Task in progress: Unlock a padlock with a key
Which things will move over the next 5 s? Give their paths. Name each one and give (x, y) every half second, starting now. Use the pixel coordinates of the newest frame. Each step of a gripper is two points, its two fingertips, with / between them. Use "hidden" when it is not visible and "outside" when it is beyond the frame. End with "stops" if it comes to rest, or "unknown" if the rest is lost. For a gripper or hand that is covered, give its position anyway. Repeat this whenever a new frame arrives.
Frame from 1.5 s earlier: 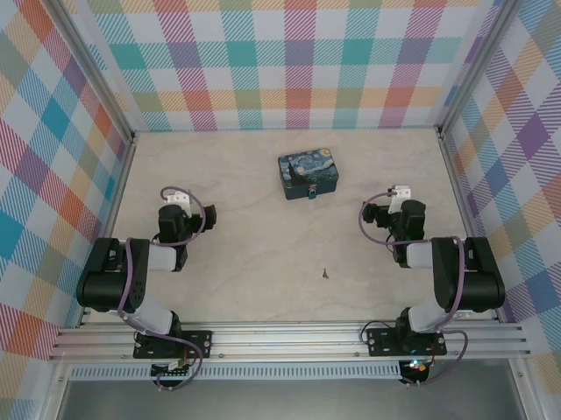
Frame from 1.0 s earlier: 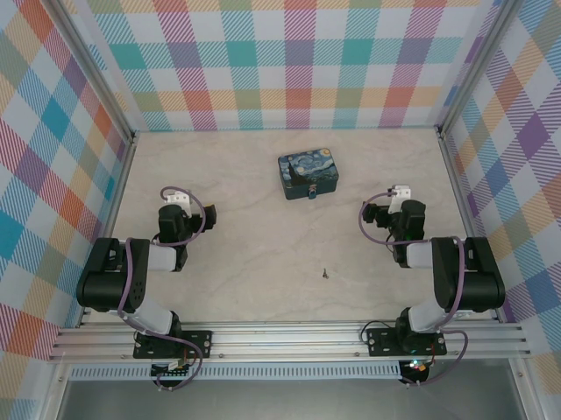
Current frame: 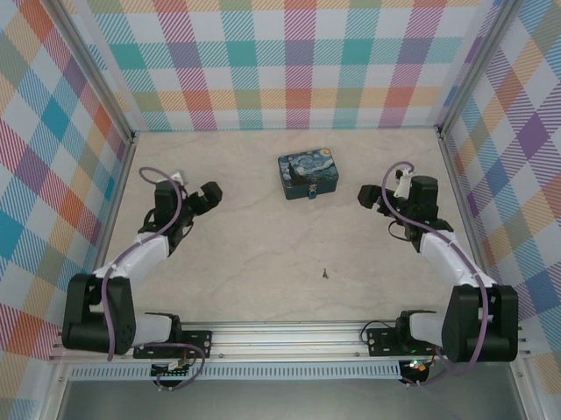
Starry Night tin box: (309, 173) (309, 173) (309, 173) (309, 173) (302, 178) (288, 201) (280, 213) stops
small padlock: (312, 194) (312, 194) (312, 194) (312, 194) (302, 199) (280, 221) (273, 234) stops
robot's left gripper: (192, 198)/(217, 188) (246, 188)/(267, 179) (274, 178)/(293, 170) (283, 170)/(301, 161) (279, 174)/(297, 165) (264, 190)/(284, 181) (254, 195)/(277, 188) (231, 196)/(256, 191) (219, 209)/(244, 204) stops
robot's right gripper: (364, 189)/(389, 195) (348, 173)/(370, 182) (328, 160)/(347, 169) (318, 160)/(335, 168) (313, 173)/(328, 180) (295, 204)/(311, 208) (291, 217)/(311, 219) (321, 248)/(340, 250) (320, 271)/(334, 271) (322, 274)/(331, 274) (327, 274)/(328, 274)

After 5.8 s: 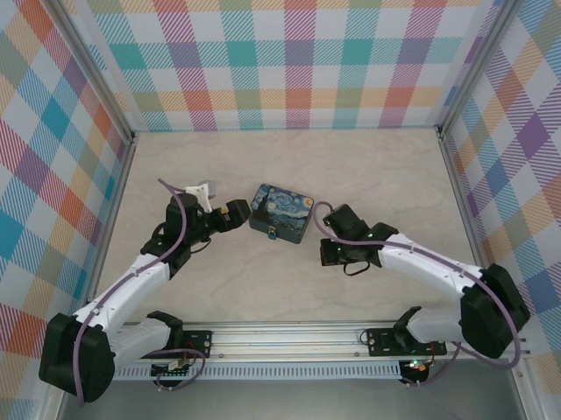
small metal key: hidden (303, 213) (296, 211) (290, 211) (283, 209) (279, 206) (279, 202) (275, 189) (271, 177) stops
robot's left gripper: (226, 209)/(248, 205) (256, 196)/(268, 198) (265, 195)/(276, 194) (273, 205)/(276, 192) (285, 213)/(286, 199) (285, 211)/(285, 205) (285, 206)/(285, 206) (264, 189)/(264, 189) (267, 176)/(267, 176) stops
robot's right gripper: (325, 253)/(325, 252) (306, 215)/(306, 215) (297, 211)/(298, 211) (296, 211)/(296, 210) (284, 208)/(285, 208) (280, 206)/(280, 205) (281, 206)/(281, 206) (289, 211)/(298, 202) (277, 204)/(282, 197) (272, 194)/(275, 189) (268, 185)/(270, 183)

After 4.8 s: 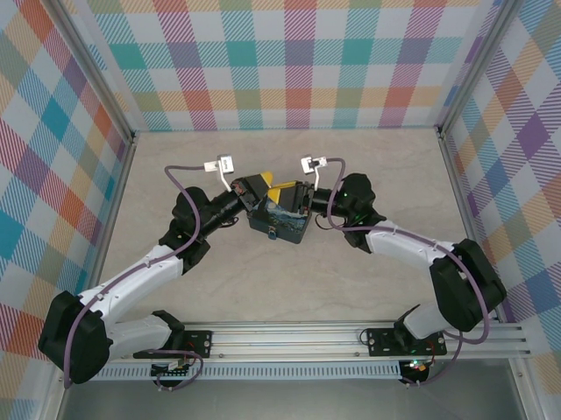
small metal key: (271, 175) (271, 175) (271, 177) (278, 194) (280, 199) stops
robot's left gripper: (270, 174)/(270, 174) (270, 174)/(270, 174) (259, 169)/(265, 171) (272, 190)/(278, 199) (277, 197)/(281, 203) (276, 195)/(281, 201) (275, 194)/(280, 201) (279, 197)/(281, 200) (279, 196)/(280, 196) stops
robot's right gripper: (269, 189)/(271, 186) (268, 183)/(268, 183) (278, 193)/(278, 193) (281, 209)/(281, 209) (280, 207)/(280, 206) (280, 207)/(280, 206) (281, 206)/(281, 205) (279, 206)/(279, 205) (283, 208)/(284, 198) (278, 209)/(278, 201) (275, 207)/(276, 203)

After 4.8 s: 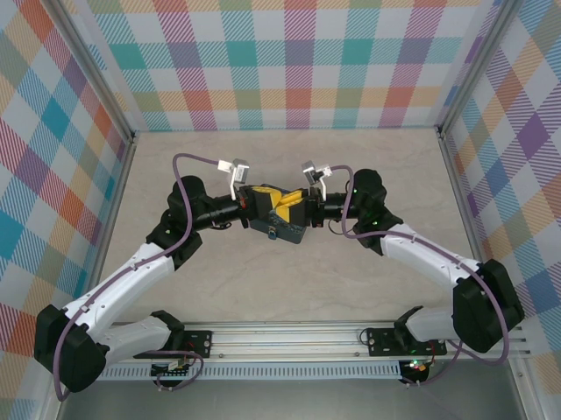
small metal key: (280, 197) (277, 201) (280, 208) (283, 208) (286, 204) (287, 204) (288, 203) (289, 201) (289, 200) (291, 204) (306, 223)
robot's left gripper: (279, 194)/(279, 195) (279, 193)/(279, 193) (255, 189)/(273, 201) (245, 226)/(267, 229) (254, 229)/(275, 231) (258, 232)/(279, 235) (266, 229)/(284, 233) (276, 228)/(288, 231) (280, 229)/(288, 230) stops
robot's right gripper: (276, 208)/(276, 202) (276, 204)/(276, 203) (283, 210)/(283, 209) (285, 211)/(285, 211) (288, 207)/(288, 207) (288, 208)/(288, 208) (288, 208)/(288, 208) (290, 206)/(290, 206) (290, 206)/(290, 206) (291, 208)/(292, 208) (307, 226)/(307, 226)

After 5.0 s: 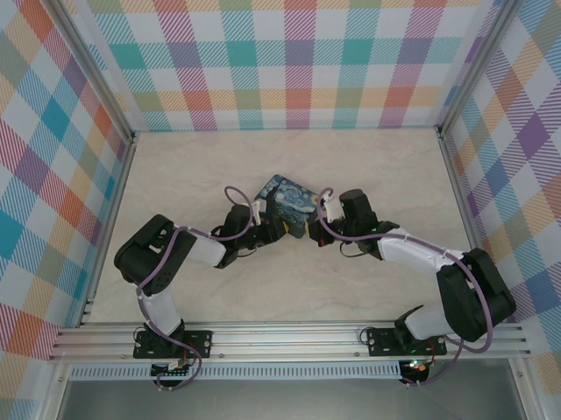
small metal key: (306, 223) hidden hidden hidden (299, 237) (300, 242) (300, 238) (301, 236) stops
robot's left gripper: (283, 229)/(288, 227) (285, 226)/(289, 223) (282, 228)/(288, 224) (281, 222)/(289, 219) (285, 221)/(285, 221) (291, 220)/(291, 220) (295, 224)/(295, 224) stops
robot's right gripper: (307, 227)/(307, 227) (300, 248)/(300, 248) (300, 246)/(301, 246) (300, 242)/(300, 242) (301, 240)/(301, 239) (301, 246)/(301, 246) (302, 240)/(302, 240) stops

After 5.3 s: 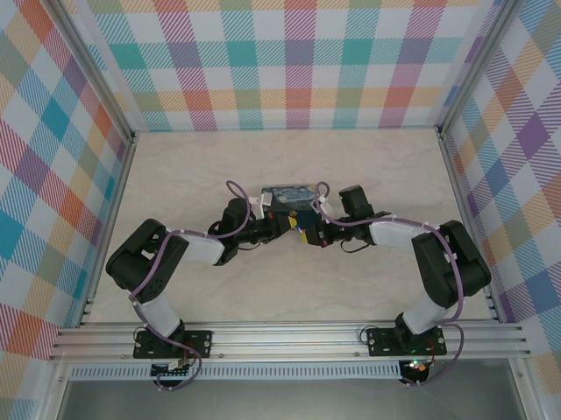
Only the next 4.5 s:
small metal key: (301, 232) (300, 231) (301, 229) (302, 227) (302, 225) (305, 223) (309, 221) (313, 219) (313, 224) (310, 224)
robot's right gripper: (302, 237)/(302, 237) (301, 236)/(301, 236) (302, 233)/(302, 233) (303, 229)/(303, 229) (304, 227)/(304, 227) (307, 223)/(307, 223) (310, 222)/(311, 222) (316, 218)/(316, 218) (316, 227)/(316, 227) (312, 227)/(312, 227)

